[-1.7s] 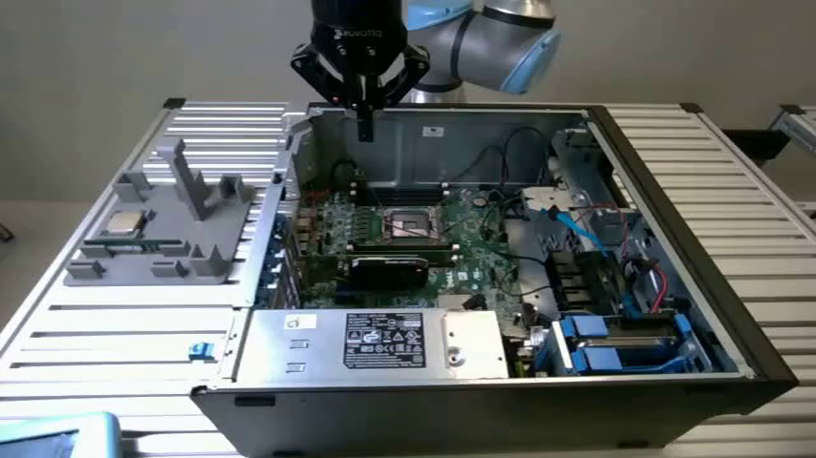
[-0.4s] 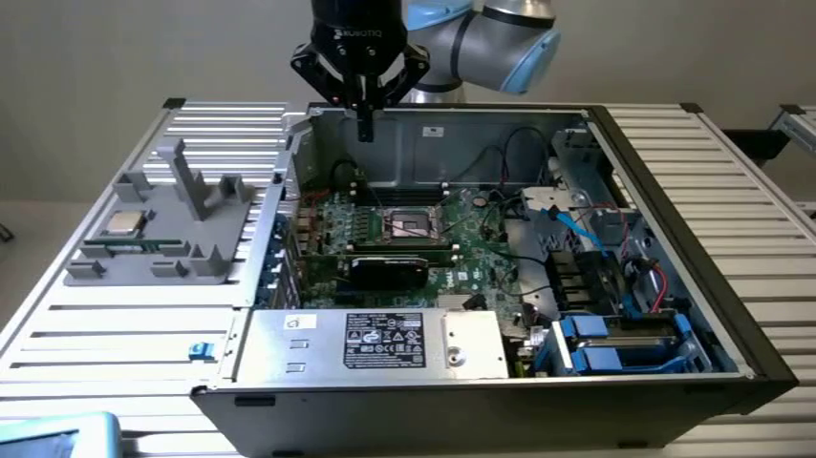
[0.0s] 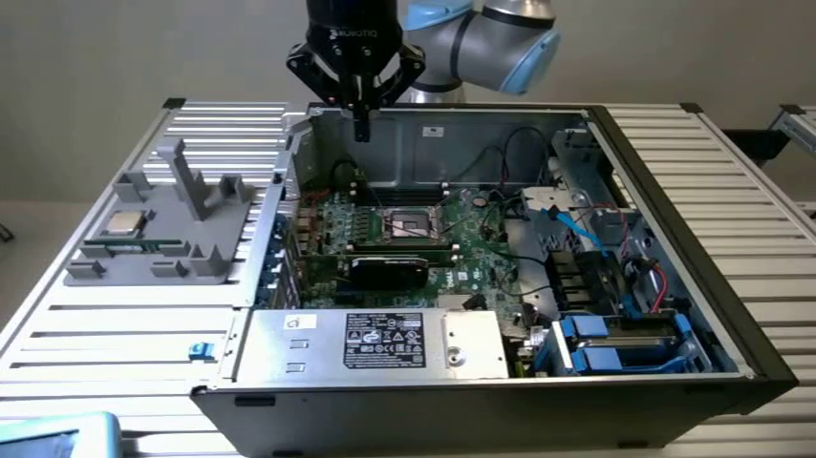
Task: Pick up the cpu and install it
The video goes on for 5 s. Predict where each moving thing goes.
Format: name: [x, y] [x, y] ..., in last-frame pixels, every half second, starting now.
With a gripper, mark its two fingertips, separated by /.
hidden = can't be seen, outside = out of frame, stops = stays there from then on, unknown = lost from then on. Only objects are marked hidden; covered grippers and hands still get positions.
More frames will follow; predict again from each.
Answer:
gripper: [363, 136]/[361, 136] [344, 137]/[342, 137] [322, 137]/[321, 137] [305, 138]/[303, 138] [285, 138]/[283, 138] [263, 139]/[262, 139] [242, 138]/[240, 138] [221, 138]/[219, 138] [201, 139]/[199, 139] [184, 136]/[183, 136] [179, 131]/[178, 131]

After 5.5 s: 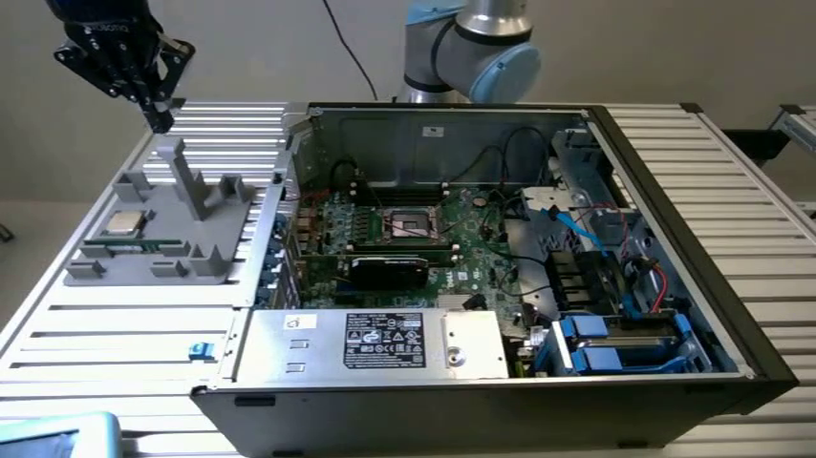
gripper: [164, 127]/[162, 127] [145, 126]/[144, 125] [127, 125]/[125, 125] [110, 124]/[108, 124] [92, 124]/[91, 124] [75, 124]/[74, 124] [61, 121]/[60, 121] [61, 119]/[59, 119] [60, 122]/[59, 122] [63, 125]/[61, 125] [66, 126]/[64, 126]

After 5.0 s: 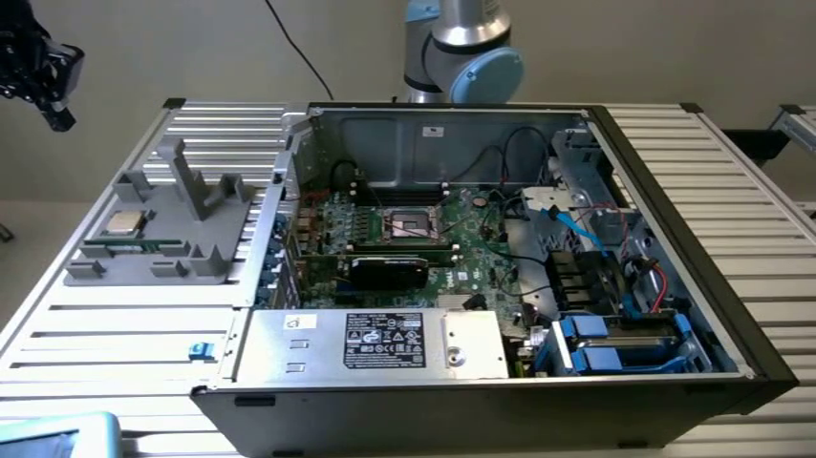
gripper: [66, 126]/[64, 126] [66, 126]/[64, 126] [66, 126]/[64, 126] [66, 126]/[64, 126] [74, 126]/[56, 126] [82, 125]/[45, 125] [88, 125]/[40, 125] [92, 132]/[45, 131] [95, 138]/[49, 138] [98, 144]/[52, 143] [101, 149]/[56, 149]

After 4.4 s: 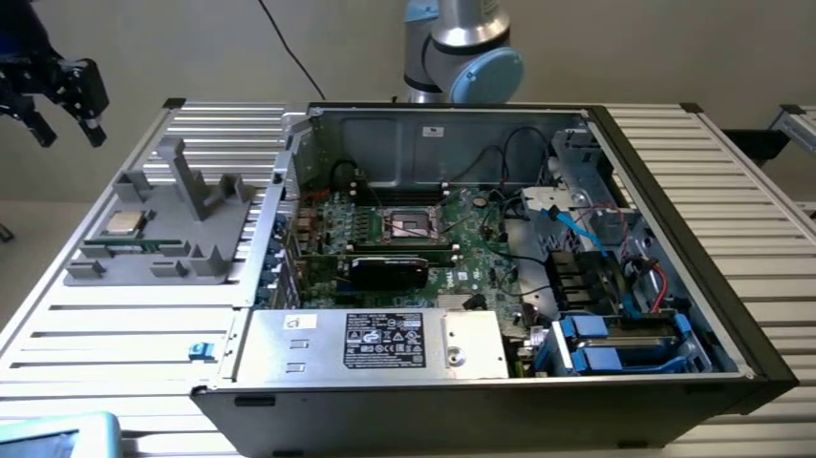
gripper: [98, 143]/[52, 142] [101, 148]/[55, 148] [104, 154]/[59, 154] [107, 159]/[62, 160] [110, 165]/[65, 165] [113, 170]/[69, 171] [116, 176]/[72, 177] [119, 181]/[75, 182] [124, 185]/[76, 186] [126, 191]/[78, 192] [129, 196]/[82, 197]

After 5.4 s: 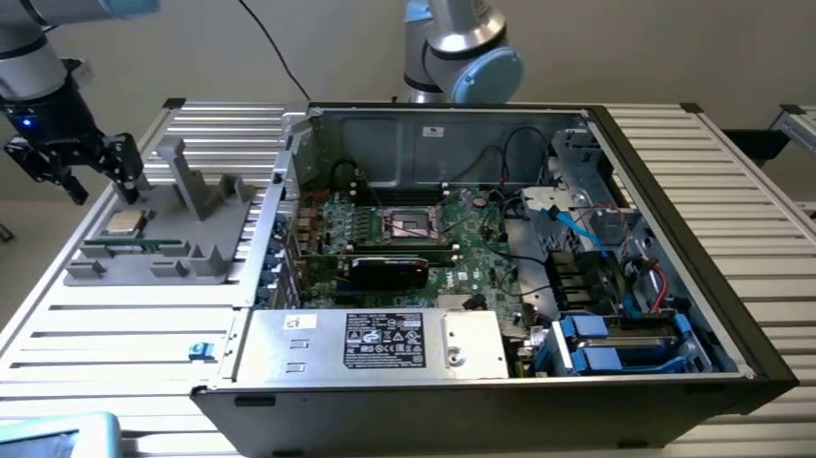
gripper: [131, 200]/[84, 201] [134, 204]/[88, 205] [137, 209]/[91, 210] [137, 211]/[92, 212] [139, 212]/[93, 213] [140, 215]/[95, 215] [141, 216]/[96, 216] stops

